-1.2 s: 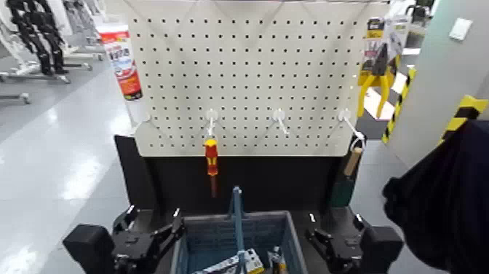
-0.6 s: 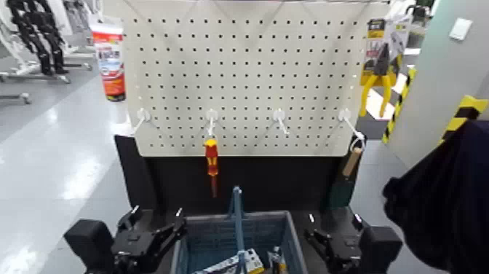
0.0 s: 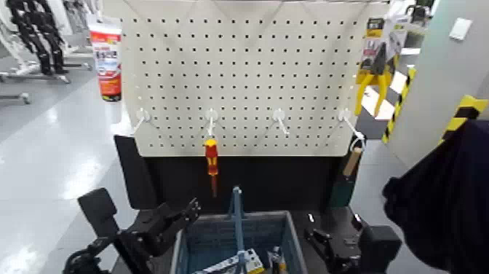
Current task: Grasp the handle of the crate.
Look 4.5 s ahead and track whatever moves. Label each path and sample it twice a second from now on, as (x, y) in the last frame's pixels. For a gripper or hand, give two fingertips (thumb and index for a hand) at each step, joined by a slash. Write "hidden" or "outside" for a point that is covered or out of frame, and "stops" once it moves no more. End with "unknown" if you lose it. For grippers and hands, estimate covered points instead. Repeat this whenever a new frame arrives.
human hand: outside (439, 244)/(445, 256) (438, 243)/(444, 255) (437, 243)/(443, 254) (434, 244)/(440, 256) (433, 244)/(440, 256) (434, 244)/(440, 256) (427, 253)/(434, 266) outside outside
robot's left gripper: (167, 208)/(196, 203) (188, 217)/(207, 204) (211, 226)/(219, 205) (224, 227)/(228, 204) (236, 221)/(238, 205) (243, 215)/(243, 213) (244, 215)/(244, 214) (248, 213)/(248, 212) (252, 211)/(252, 210) (259, 214)/(259, 212)

